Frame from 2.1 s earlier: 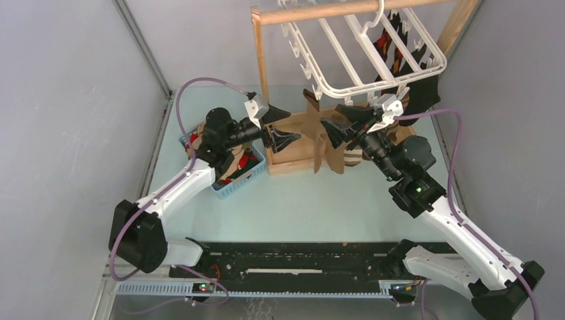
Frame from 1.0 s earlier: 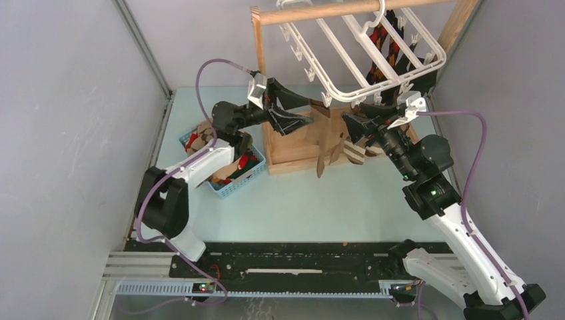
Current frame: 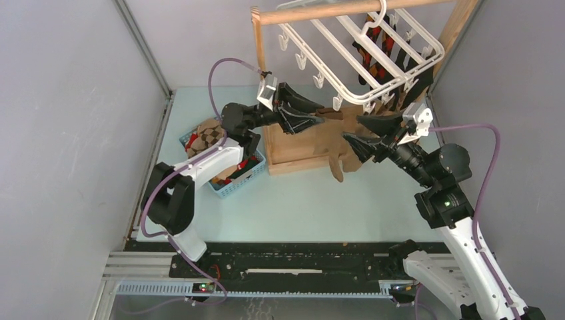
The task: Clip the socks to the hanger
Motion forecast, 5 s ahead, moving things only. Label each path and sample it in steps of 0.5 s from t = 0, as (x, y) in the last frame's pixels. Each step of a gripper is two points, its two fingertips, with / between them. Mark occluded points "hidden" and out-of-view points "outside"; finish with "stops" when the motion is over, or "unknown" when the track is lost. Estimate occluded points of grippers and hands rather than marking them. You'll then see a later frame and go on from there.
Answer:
robot's left gripper: (325, 108)/(324, 119) (326, 115)/(326, 115) (327, 115)/(327, 115) (328, 111)/(328, 111) (328, 110)/(328, 110) (329, 107)/(329, 107) (330, 107)/(330, 107) (331, 106)/(331, 106) (331, 107)/(331, 107) (333, 106)/(333, 106) (336, 111)/(336, 111)
robot's right gripper: (344, 131)/(358, 117) (336, 136)/(349, 118) (331, 121)/(347, 106) (325, 110)/(343, 98) (326, 104)/(344, 91) (326, 96)/(342, 85) (326, 92)/(344, 80) (330, 90)/(341, 82) (333, 88)/(338, 84) stops

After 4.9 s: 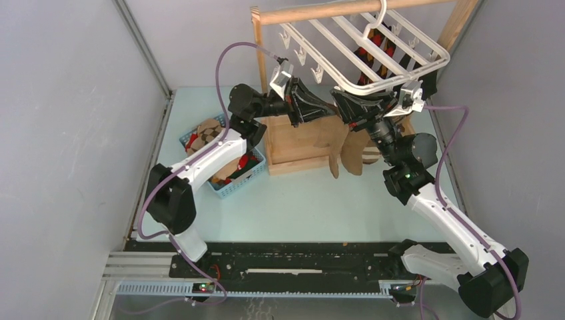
robot's left gripper: (336, 111)/(336, 111) (336, 110)/(336, 110) (333, 107)/(333, 107) (332, 103)/(332, 103) (334, 103)/(334, 103) (335, 102)/(335, 102) (335, 93)/(335, 101) (321, 93)/(324, 106) (287, 111)/(298, 133) (252, 125)/(271, 138) (249, 143)/(268, 151)
robot's right gripper: (334, 89)/(338, 86) (333, 90)/(337, 88) (333, 91)/(337, 88) (333, 92)/(337, 88) (335, 91)/(339, 88) (335, 93)/(343, 87) (337, 110)/(352, 95) (355, 146)/(371, 124) (366, 172)/(384, 155) (370, 179)/(387, 170) (351, 179)/(364, 164)

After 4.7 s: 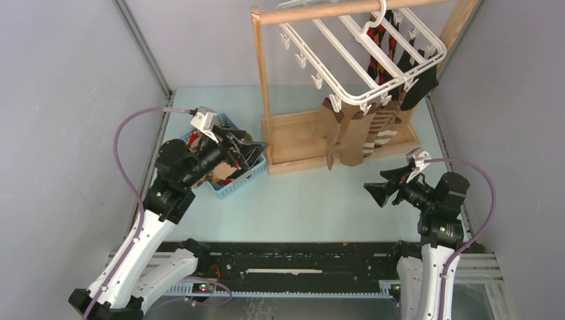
plain brown sock: (330, 131) (328, 131) (326, 131) (323, 132) (331, 134) (355, 139) (373, 140) (384, 142) (402, 134) (412, 125) (416, 127)
plain brown sock: (355, 136) (351, 137) (349, 138) (358, 141) (373, 141) (395, 134) (407, 126) (416, 116) (423, 108) (424, 104) (423, 100)
robot's left gripper: (247, 132)/(266, 142) (248, 142)/(266, 151) (250, 141)/(268, 150) (251, 141)/(268, 151) (251, 141)/(268, 152) (247, 144)/(265, 155) (247, 145)/(266, 156) (251, 144)/(269, 154) (256, 143)/(273, 151) (260, 141)/(276, 148) (264, 141)/(279, 147)
robot's right gripper: (365, 184)/(380, 172) (348, 164)/(362, 151) (344, 149)/(352, 142) (358, 137)/(358, 137) (388, 135)/(388, 135) (406, 125)/(406, 125) (418, 113)/(418, 113) (426, 101)/(426, 101) (429, 96)/(429, 96) (433, 87)/(433, 87) (426, 88)/(433, 88)

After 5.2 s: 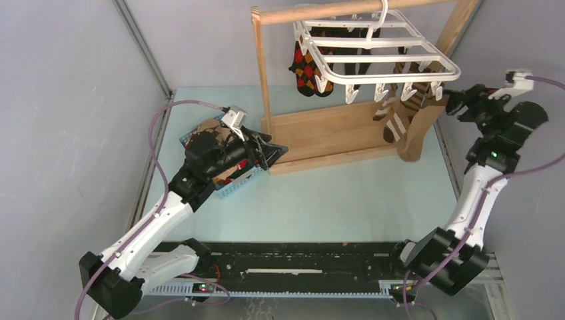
white clip hanger: (373, 43) (372, 47) (364, 49) (361, 49) (364, 49) (370, 47) stops
plain brown sock: (421, 126) (402, 131) (401, 128) (397, 137) (400, 137) (413, 129) (421, 118) (423, 118) (419, 120) stops
plain brown sock: (423, 99) (413, 108) hidden hidden hidden hidden (425, 95) (426, 95) (424, 99) (421, 104) (420, 104)
brown argyle sock: (208, 141) (208, 141) (208, 141) (208, 141) hidden (210, 154) (210, 154) (210, 154) (210, 152) (210, 136) (220, 139)
robot's left gripper: (272, 137)/(287, 147) (283, 133)/(298, 147) (266, 125)/(284, 139) (242, 135)/(264, 144) (220, 140)/(243, 142) (211, 143)/(230, 140) (211, 152)/(226, 146) (220, 149)/(223, 148) (215, 140)/(215, 140) (205, 116)/(205, 116) (217, 135)/(217, 135)
robot's right gripper: (444, 91)/(461, 92) (414, 141)/(428, 131) (337, 163)/(341, 156) (352, 138)/(358, 134) (366, 139)/(372, 135) (372, 140)/(379, 136) (371, 143)/(378, 140) stops

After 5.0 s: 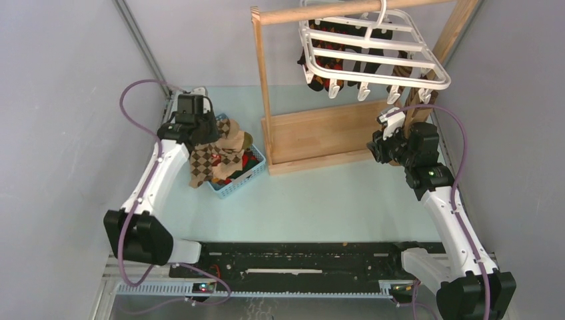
brown argyle sock: (221, 140) (220, 140) (218, 139) (215, 138) (215, 138) (215, 138) (217, 139) (244, 148) (304, 186) (317, 173) (331, 180)
robot's left gripper: (217, 135)/(217, 135) (208, 120)/(210, 120) (198, 120)/(217, 117) (226, 162)/(238, 176) (224, 154)/(234, 168) (227, 159)/(231, 165) (223, 163)/(224, 164) (247, 148)/(247, 149) (297, 162)/(297, 163) (319, 165)/(319, 166) (331, 170)/(331, 170)
robot's right gripper: (368, 144)/(374, 141) (367, 145)/(372, 141) (366, 146)/(372, 142) (364, 147)/(370, 143) (364, 147)/(369, 143) (364, 147)/(369, 143) (361, 149)/(367, 144) (362, 147)/(369, 141) (359, 153)/(367, 138) (352, 168)/(355, 148) (341, 177)/(341, 156)

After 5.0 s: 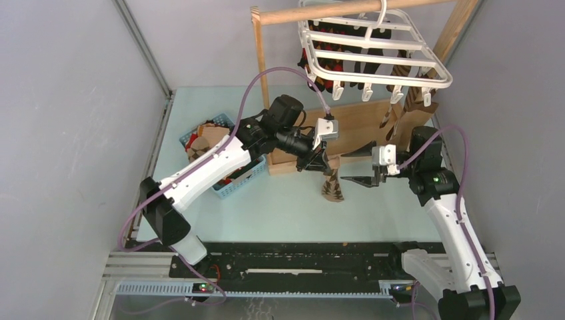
robot's left gripper: (331, 170)/(331, 171) (333, 175)/(332, 176) (333, 177)/(333, 178) (315, 158)/(319, 186) (317, 137)/(326, 166) (329, 146)/(334, 172) (330, 144)/(334, 171) (334, 152)/(337, 163) (336, 156)/(336, 158) (334, 161)/(334, 161) (334, 154)/(334, 154)
robot's right gripper: (340, 177)/(341, 156) (336, 175)/(336, 161) (335, 170)/(335, 170) (339, 169)/(339, 169) (346, 161)/(346, 161) (348, 156)/(348, 156) (349, 152)/(349, 152) (349, 153)/(349, 153) (349, 153)/(349, 153) (358, 163)/(366, 144) (373, 139)/(387, 121)

